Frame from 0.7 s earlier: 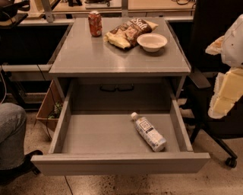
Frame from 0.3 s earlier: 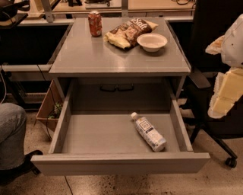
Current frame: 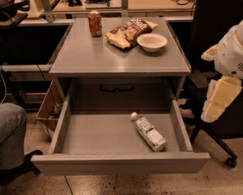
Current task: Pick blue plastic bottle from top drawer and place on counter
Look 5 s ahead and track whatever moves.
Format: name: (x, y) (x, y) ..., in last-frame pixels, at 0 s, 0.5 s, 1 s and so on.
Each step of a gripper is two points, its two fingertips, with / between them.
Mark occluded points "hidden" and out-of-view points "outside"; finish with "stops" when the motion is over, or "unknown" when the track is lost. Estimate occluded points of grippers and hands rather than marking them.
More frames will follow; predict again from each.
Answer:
clear plastic bottle with blue label: (150, 133) (150, 133) (150, 133) (150, 133) (150, 133) (150, 133) (150, 133) (150, 133) (150, 132) (149, 129) (152, 117)
robot gripper: (206, 119)/(203, 57) (185, 131)/(188, 76) (172, 138)/(178, 89) (163, 140)/(172, 96) (151, 136)/(167, 100) (140, 134)/(157, 104) (129, 132)/(147, 108) (129, 135)/(148, 116) (133, 132)/(147, 119) (136, 125)/(145, 118) (138, 113)/(147, 105)

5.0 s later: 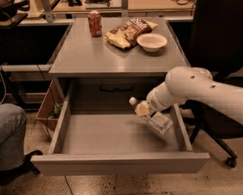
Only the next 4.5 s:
clear plastic bottle with blue label: (152, 117) (159, 101) (160, 85) (155, 71) (142, 64) (129, 56) (121, 56) (115, 59) stops
robot gripper: (138, 113)/(147, 105) (142, 99)/(151, 89) (143, 83)/(151, 72) (139, 69)/(147, 58) (127, 63)/(134, 53) (116, 57)/(122, 47) (108, 57)/(114, 47) (103, 60)/(108, 50) (100, 64)/(106, 45) (107, 67)/(115, 39)

